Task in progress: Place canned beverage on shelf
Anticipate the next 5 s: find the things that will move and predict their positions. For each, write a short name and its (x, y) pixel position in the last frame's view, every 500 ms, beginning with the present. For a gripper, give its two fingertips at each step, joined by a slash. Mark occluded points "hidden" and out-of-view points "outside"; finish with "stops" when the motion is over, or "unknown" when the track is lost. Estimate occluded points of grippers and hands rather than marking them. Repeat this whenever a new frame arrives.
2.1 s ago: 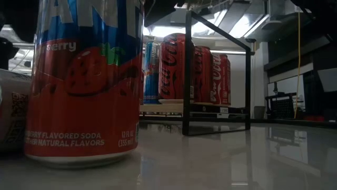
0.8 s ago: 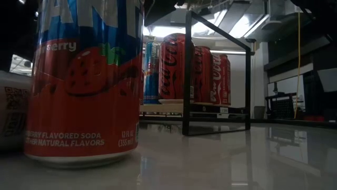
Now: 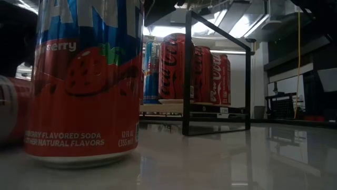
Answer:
silver and red soda can: (12, 111) (13, 111) (15, 111) (15, 111) (13, 111) (11, 111) (9, 111) (7, 110) (5, 110) (3, 110) (2, 109)
robot's left gripper: outside (46, 105)/(61, 93) (96, 65)/(105, 56) (108, 27)/(109, 15) outside outside outside outside outside stops
robot's right gripper: (144, 24)/(139, 22) (146, 23)/(141, 20) (152, 26)/(146, 23) (152, 20)/(139, 17) outside outside outside outside outside outside outside

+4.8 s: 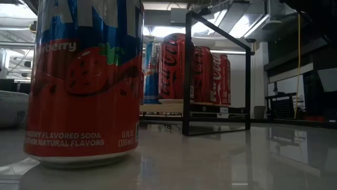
robot's left gripper: outside (101, 0)/outside (104, 4)/outside (105, 6)/outside (103, 16)/outside (79, 47)/(62, 17) (87, 52)/(79, 33) (93, 52)/(90, 39) (102, 50)/(107, 41) (111, 64)/(119, 62) (112, 68)/(120, 67)
robot's right gripper: outside outside outside outside outside outside (118, 13)/(115, 16) (138, 38)/(137, 40) (144, 45)/(143, 47) (145, 50)/(143, 52) (145, 57)/(143, 58)

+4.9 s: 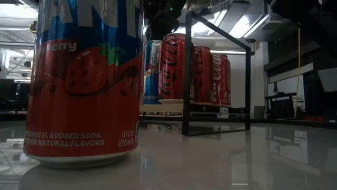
robot's left gripper: (112, 68)/(120, 67) (112, 68)/(120, 67) (112, 68)/(120, 67) (114, 66)/(123, 65) (116, 69)/(127, 68) (119, 69)/(131, 67) (118, 69)/(131, 67) (117, 70)/(131, 69) (117, 71)/(131, 70) (115, 72)/(129, 72) (116, 74)/(129, 73)
robot's right gripper: (145, 57)/(143, 58) (142, 56)/(140, 57) (142, 56)/(140, 57) (145, 50)/(144, 51) (166, 36)/(163, 38) (155, 41)/(154, 43) (152, 51)/(151, 51) (153, 50)/(150, 51) (151, 47)/(148, 49) (154, 51)/(151, 51) (153, 52)/(151, 49)

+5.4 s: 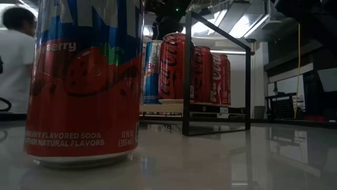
robot's left gripper: (117, 73)/(130, 72) (117, 73)/(131, 71) (117, 72)/(131, 70) (114, 67)/(127, 65) (114, 67)/(127, 62) (114, 64)/(128, 60) (117, 61)/(132, 56) (118, 60)/(132, 55) (117, 62)/(130, 58) (118, 62)/(131, 57) (118, 61)/(132, 56)
robot's right gripper: (151, 51)/(148, 49) (152, 50)/(149, 49) (153, 49)/(149, 48) (157, 46)/(153, 45) (152, 46)/(149, 44) (150, 46)/(146, 45) (149, 43)/(145, 44) (148, 43)/(145, 44) (151, 48)/(150, 46) (149, 50)/(147, 48) (149, 49)/(146, 48)

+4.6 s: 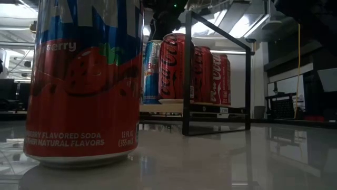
robot's left gripper: (118, 62)/(132, 57) (118, 60)/(132, 56) (112, 67)/(125, 63) (117, 63)/(131, 57) (126, 73)/(142, 69) (123, 78)/(139, 76) (128, 77)/(143, 72) (131, 74)/(147, 68) (113, 64)/(126, 53) (20, 75)/(41, 61) outside

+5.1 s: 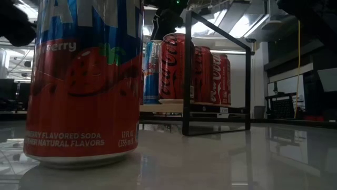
silver and red soda can: hidden hidden hidden hidden hidden (14, 101) hidden hidden (140, 68) (141, 66) (141, 62)
robot's left gripper: outside outside outside outside outside (7, 101)/(25, 103) (92, 68)/(104, 62) (119, 53)/(131, 49) (123, 60)/(136, 57) (135, 59)/(147, 56) (129, 46)/(142, 43)
robot's right gripper: (152, 46)/(150, 44) (150, 44)/(148, 43) (150, 44)/(148, 43) (150, 44)/(148, 43) (150, 44)/(148, 44) (156, 33)/(153, 33) (162, 17)/(160, 18) (163, 16)/(161, 17) (163, 13)/(160, 16) (162, 9)/(158, 13) (162, 9)/(158, 14)

